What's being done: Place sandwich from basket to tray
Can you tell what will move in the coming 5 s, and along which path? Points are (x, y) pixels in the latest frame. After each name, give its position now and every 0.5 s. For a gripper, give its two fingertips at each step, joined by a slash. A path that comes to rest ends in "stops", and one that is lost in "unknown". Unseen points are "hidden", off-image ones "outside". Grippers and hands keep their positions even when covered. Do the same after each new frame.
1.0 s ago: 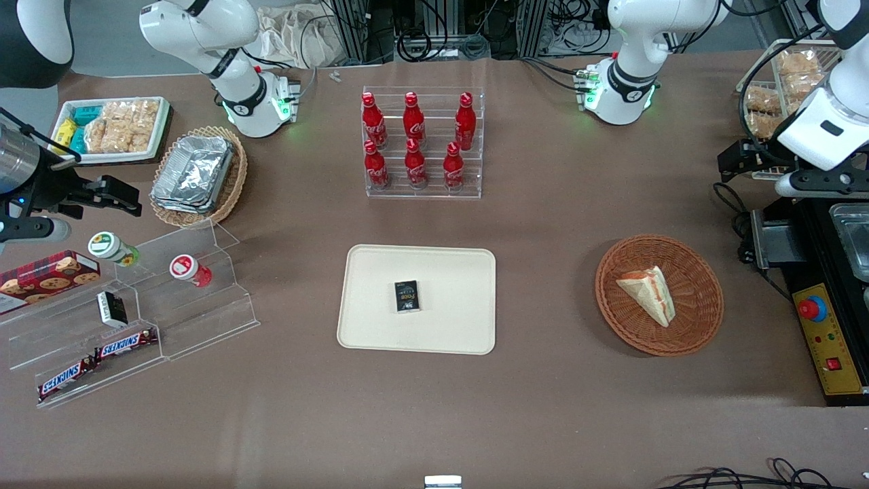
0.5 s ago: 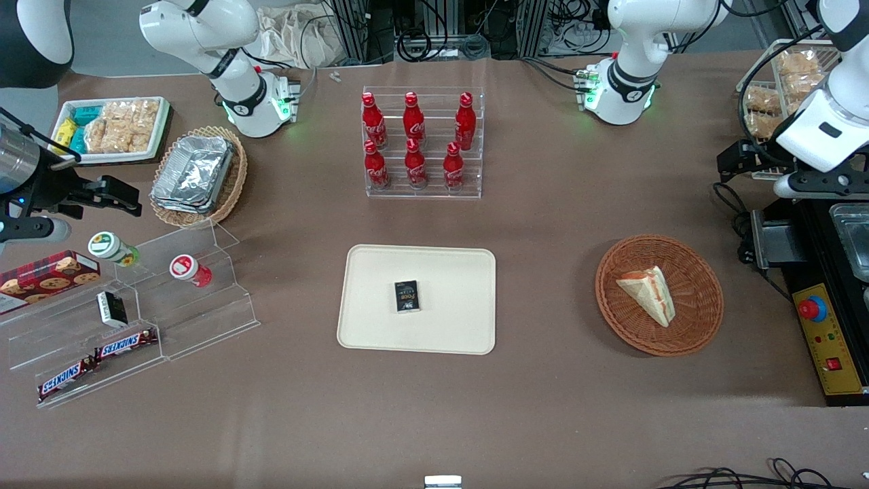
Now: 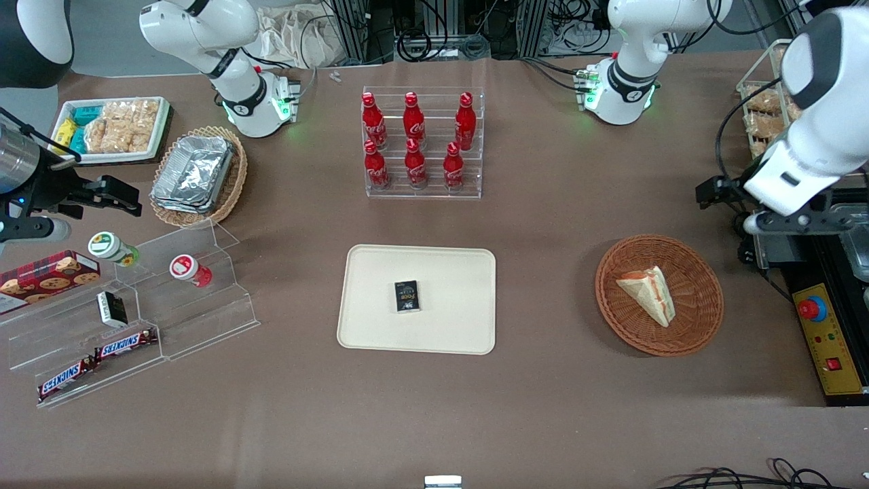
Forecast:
wrapped triangular sandwich: (649, 293) (649, 293) (649, 293) (649, 293) (649, 293) (649, 295) (659, 293) (652, 270) (573, 255) (490, 273) (479, 298)
gripper: (701, 211)/(752, 210) (673, 251)/(716, 241) (664, 278)/(696, 256) (648, 290)/(675, 264) (645, 305)/(671, 279) (638, 298)/(663, 274) (651, 294)/(661, 285) (663, 262)/(673, 254) (560, 235)/(569, 233) (478, 255)/(486, 256) (478, 287)/(485, 288)

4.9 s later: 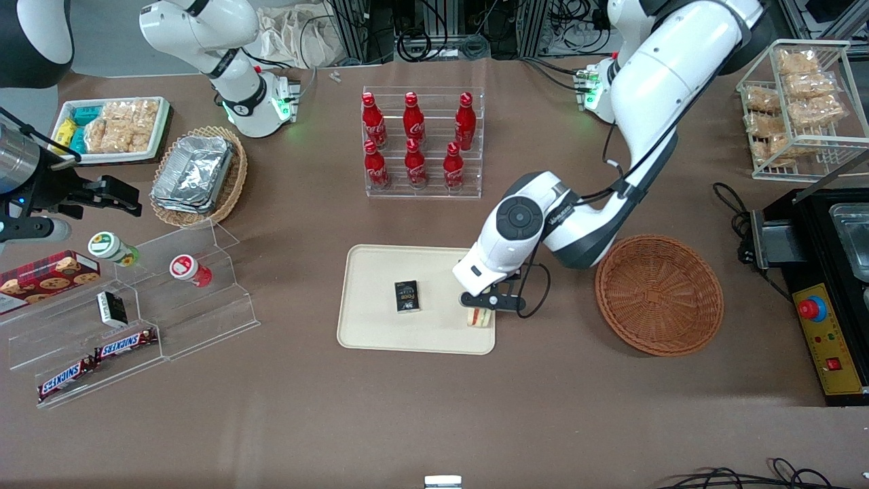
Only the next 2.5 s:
gripper: (478, 285)/(485, 285) (469, 291)/(481, 291) (472, 287)/(510, 285) (572, 252)/(621, 255) (680, 229)/(736, 227) (737, 212)/(794, 213)

